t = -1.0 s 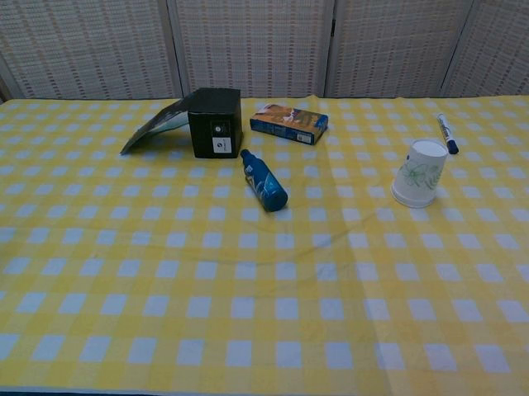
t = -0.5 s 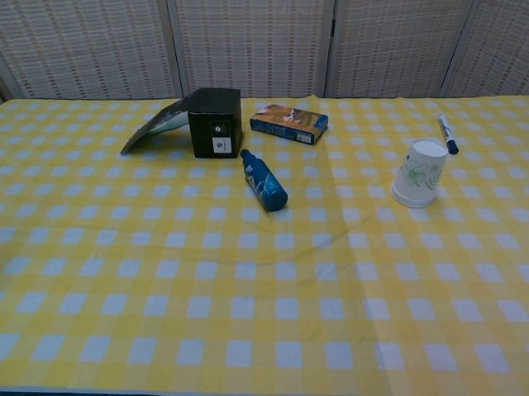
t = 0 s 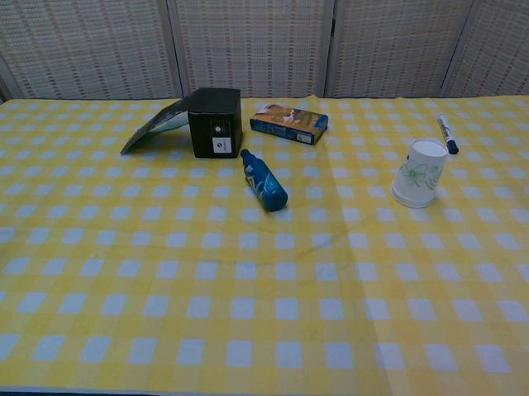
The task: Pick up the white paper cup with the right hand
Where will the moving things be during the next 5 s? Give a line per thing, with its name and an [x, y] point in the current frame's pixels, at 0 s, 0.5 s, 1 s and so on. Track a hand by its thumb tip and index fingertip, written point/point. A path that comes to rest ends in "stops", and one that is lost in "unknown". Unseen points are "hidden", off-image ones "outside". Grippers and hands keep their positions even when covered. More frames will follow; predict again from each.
white paper cup with green floral print: [420, 172] [420, 172] [420, 172] [420, 172] [420, 172] [420, 171] [428, 145] [419, 122] [376, 149] [362, 174] [360, 179]
five-fingered robot hand: outside [488, 142]/[452, 95] [470, 157]/[439, 114] [453, 163]/[429, 129] [435, 165]/[420, 138] [432, 162]/[420, 139] [443, 134]/[429, 111] [437, 110]/[423, 85] [388, 139]/[376, 115] [370, 164]/[358, 140] [381, 151]/[355, 92]

